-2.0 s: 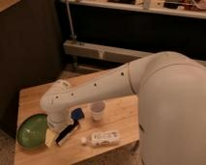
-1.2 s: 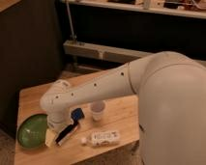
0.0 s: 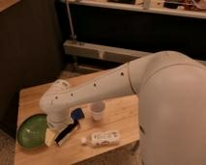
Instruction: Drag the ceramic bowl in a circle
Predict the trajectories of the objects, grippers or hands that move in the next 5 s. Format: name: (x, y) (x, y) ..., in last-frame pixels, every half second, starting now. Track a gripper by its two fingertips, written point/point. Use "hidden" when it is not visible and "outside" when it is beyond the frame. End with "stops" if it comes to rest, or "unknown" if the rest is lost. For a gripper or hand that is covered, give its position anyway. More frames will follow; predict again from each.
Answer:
green ceramic bowl: (36, 131) (36, 131) (36, 131) (36, 131) (36, 131) (35, 132) (34, 134) (34, 134) (47, 124) (62, 119) (54, 128)
black eraser with white stripes: (67, 133) (67, 133) (67, 133) (67, 133) (67, 133) (67, 133) (67, 133) (67, 133) (67, 133) (71, 138) (73, 142)
blue sponge: (74, 116) (74, 116) (74, 116) (74, 116) (74, 116) (74, 116) (74, 116) (74, 116) (74, 116) (80, 114) (81, 113)
robot's right gripper: (49, 144)/(67, 123) (42, 125)/(61, 107) (41, 110)/(58, 98) (42, 121)/(57, 109) (41, 127)/(54, 115) (43, 125)/(51, 118) (43, 128)/(50, 120) (45, 122)/(47, 120) (58, 111)/(60, 110) (74, 107)/(76, 105) (69, 117)/(72, 115)

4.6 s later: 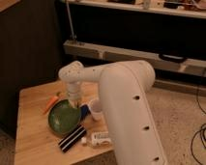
green ceramic bowl: (65, 118) (51, 131) (39, 140) (36, 134) (52, 119) (65, 123) (59, 135) (36, 147) (31, 139) (51, 123) (68, 122)
black eraser with white stripes: (72, 139) (73, 142) (74, 145) (74, 145) (74, 145) (74, 148) (74, 153) stops
robot's right gripper: (74, 108)/(77, 107) (65, 120)/(68, 118) (44, 126)/(47, 124) (43, 119)/(45, 116) (60, 107)/(63, 105) (78, 110)/(80, 108) (68, 122)/(70, 120) (40, 131)/(42, 128) (35, 125)/(37, 122) (61, 110)/(63, 108) (78, 110)/(79, 108)

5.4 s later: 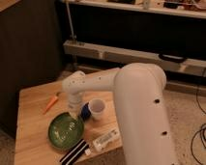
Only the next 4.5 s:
green ceramic bowl: (66, 131) (50, 151) (44, 140) (38, 129) (57, 122) (63, 130) (52, 147) (33, 150) (40, 137) (46, 126)
robot's right gripper: (74, 118)/(76, 115) (57, 134)/(58, 131) (36, 130)/(38, 127) (44, 115)/(46, 112) (68, 108)/(70, 106) (76, 115)/(77, 113) (60, 130)/(62, 127) (33, 134)/(35, 131) (36, 124)/(38, 121) (59, 110)/(61, 108)

